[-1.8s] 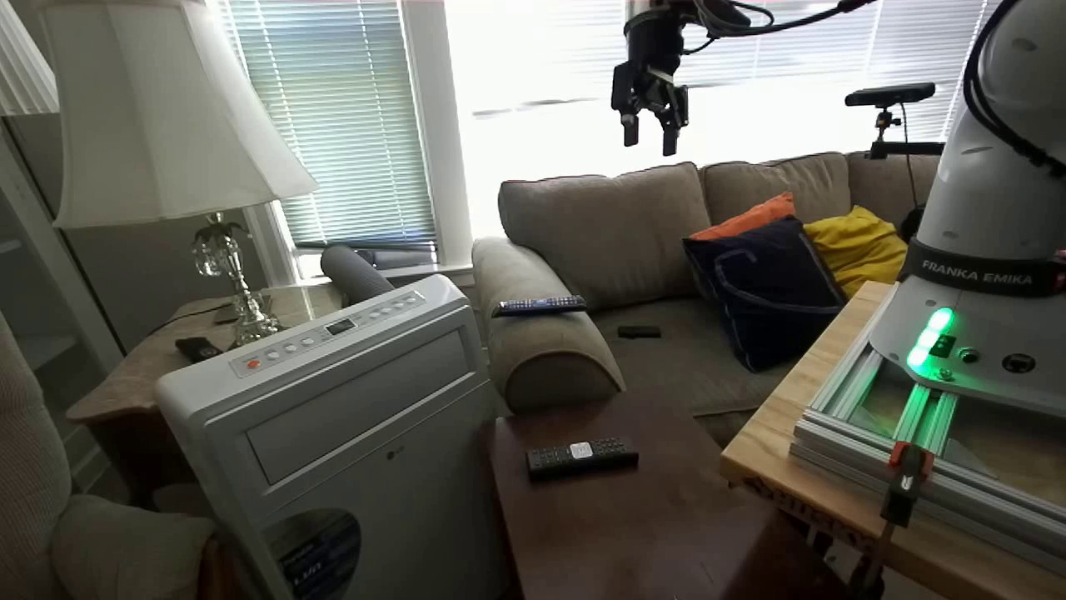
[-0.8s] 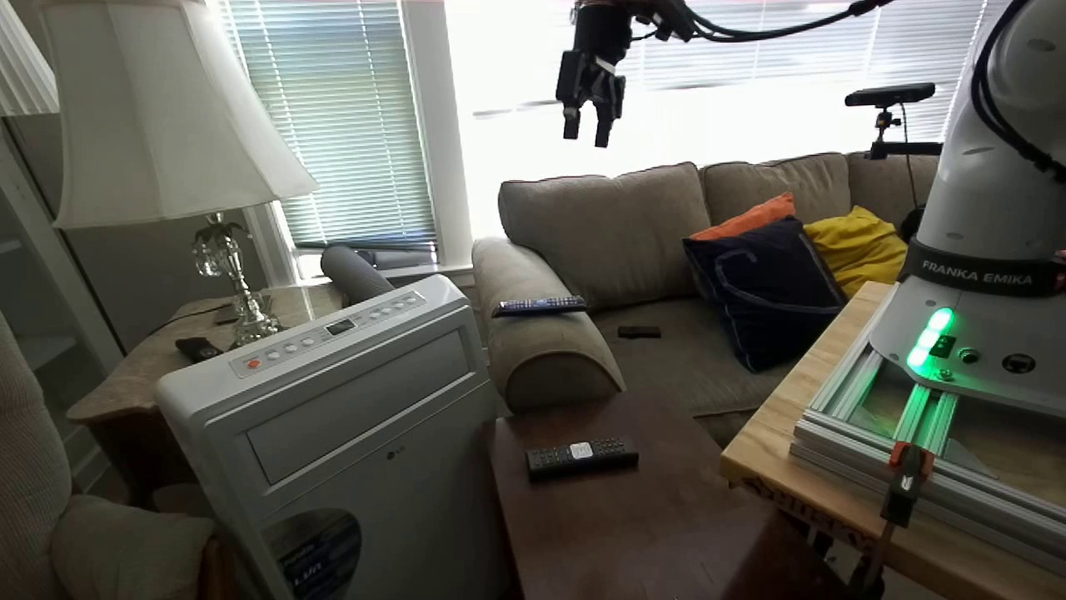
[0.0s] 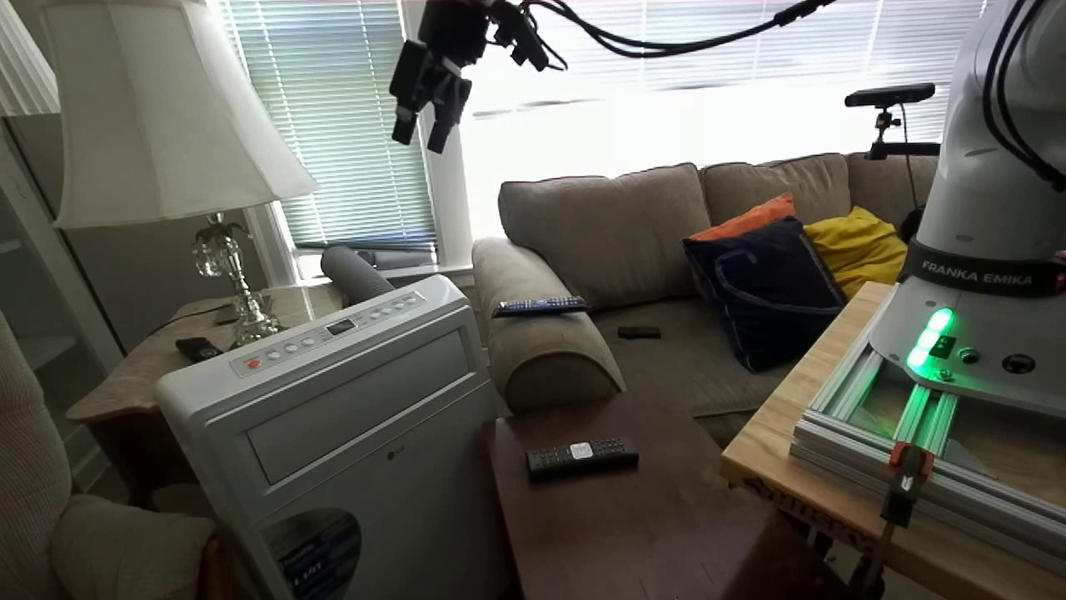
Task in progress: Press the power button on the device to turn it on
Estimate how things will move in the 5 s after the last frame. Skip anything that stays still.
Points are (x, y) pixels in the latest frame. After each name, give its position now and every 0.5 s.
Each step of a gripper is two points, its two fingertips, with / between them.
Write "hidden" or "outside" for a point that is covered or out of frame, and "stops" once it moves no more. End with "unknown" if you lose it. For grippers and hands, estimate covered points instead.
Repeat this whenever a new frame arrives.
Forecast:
gripper: (432, 151)/(400, 143) (344, 171)/(303, 165) (320, 181)/(276, 177) (324, 187)/(282, 185) (308, 217)/(271, 225) (260, 254)/(224, 269) (245, 287)/(231, 297) (247, 305)/(247, 305) (253, 322)/(253, 322) (249, 326)/(249, 326) (245, 327)/(245, 327)

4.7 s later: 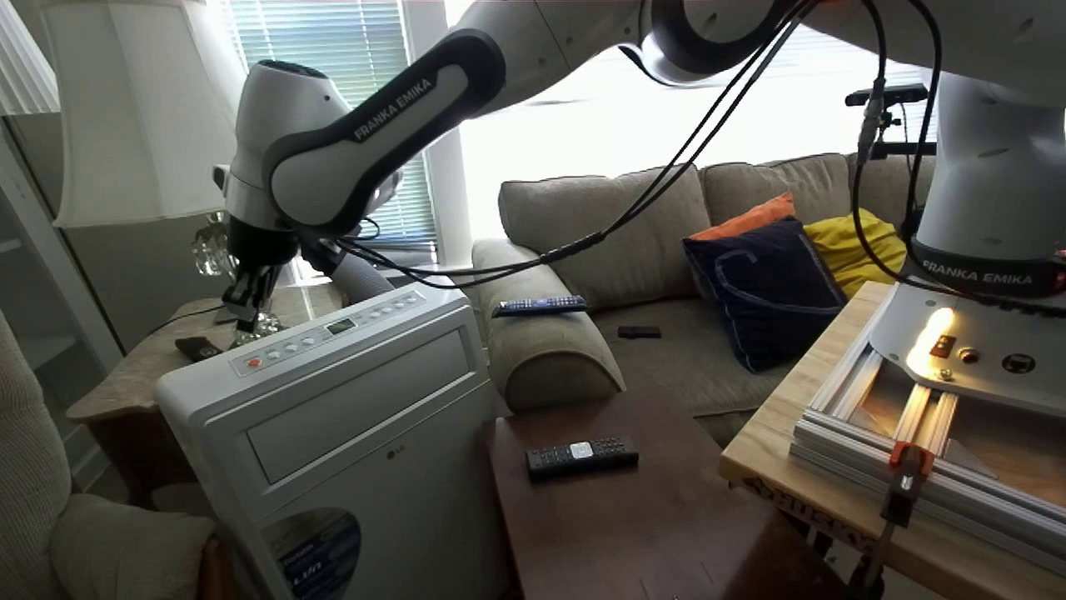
gripper: (248, 328)/(247, 328) (245, 327)/(245, 327) (260, 350)/(260, 351) (253, 362)/(253, 363) (245, 357)/(244, 357) (246, 358)/(246, 358) (249, 360)/(249, 360) (244, 357)/(244, 358) (210, 271)/(209, 272) (245, 170)/(235, 174) (306, 110)/(265, 120)

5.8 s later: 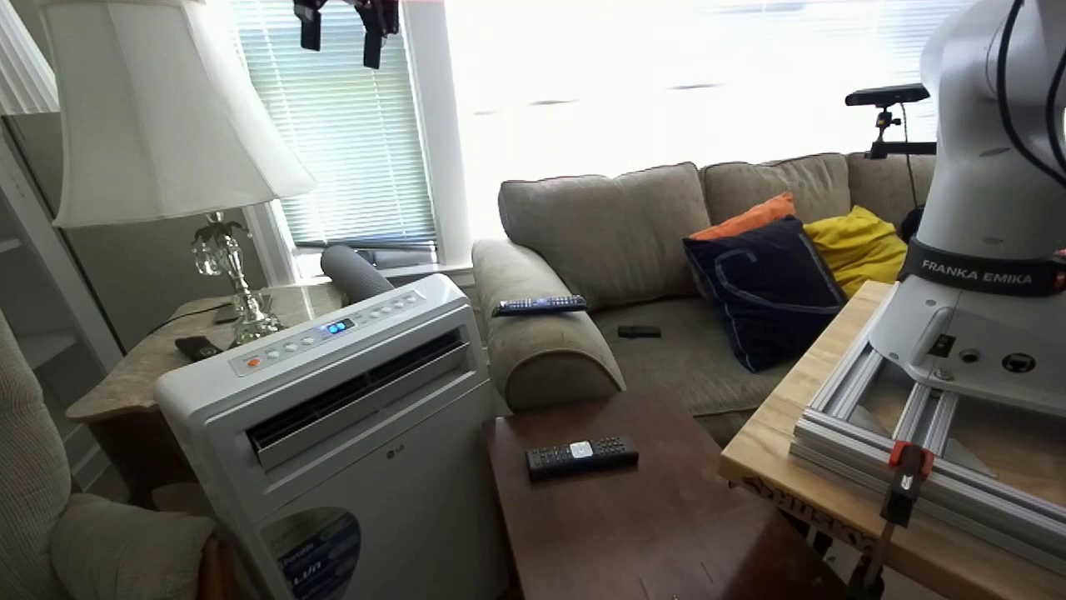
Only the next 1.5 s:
gripper: (371, 67)/(315, 51) (468, 79)/(429, 51) (603, 75)/(583, 73) (682, 68)/(662, 73)

